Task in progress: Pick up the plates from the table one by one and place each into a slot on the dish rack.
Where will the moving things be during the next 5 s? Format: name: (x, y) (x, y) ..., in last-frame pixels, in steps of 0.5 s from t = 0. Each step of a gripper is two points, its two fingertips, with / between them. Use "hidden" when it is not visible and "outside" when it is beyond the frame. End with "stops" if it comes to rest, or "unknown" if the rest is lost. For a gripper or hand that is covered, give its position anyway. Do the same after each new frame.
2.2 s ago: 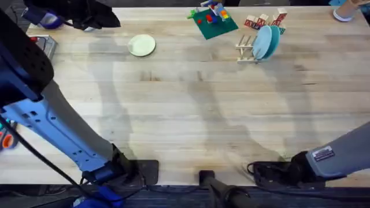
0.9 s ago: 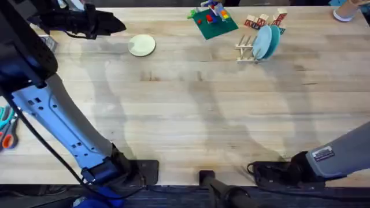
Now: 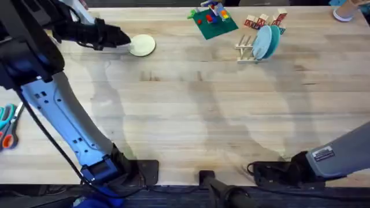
small cream plate: (142, 45) (141, 39) stops
robot's left gripper: (128, 39)/(128, 39) (134, 45)/(134, 45) stops
robot's right gripper: outside outside outside outside (150, 7)/(173, 9) (146, 18)/(168, 24) (134, 31)/(155, 36) (130, 28)/(151, 35) (131, 31)/(149, 37) (143, 38)/(148, 39) (145, 37)/(146, 37)

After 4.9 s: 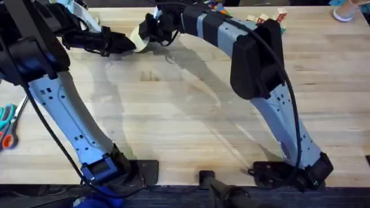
small cream plate: (140, 38) (139, 36) (145, 22) (166, 1) (202, 0) hidden hidden (287, 3) (276, 15) (264, 27) (255, 37)
robot's left gripper: (134, 46)/(134, 46) (127, 38)/(127, 38) (100, 25)/(100, 25) (85, 33)/(85, 33) (70, 42)/(98, 29) stops
robot's right gripper: (145, 37)/(146, 38) (145, 35)/(146, 35) (151, 18)/(151, 18) outside outside outside outside outside (278, 9)/(279, 9) (266, 22)/(266, 22) (259, 31)/(259, 31)

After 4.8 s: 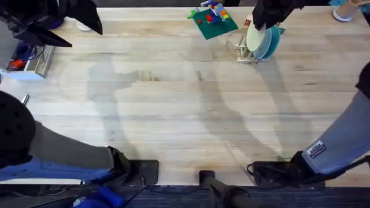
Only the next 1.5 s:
small cream plate: (257, 34) (252, 42) (250, 44) (250, 44)
robot's right gripper: (262, 27)/(262, 27) (257, 34)/(257, 34) (253, 37)/(258, 37) (254, 37)/(258, 37)

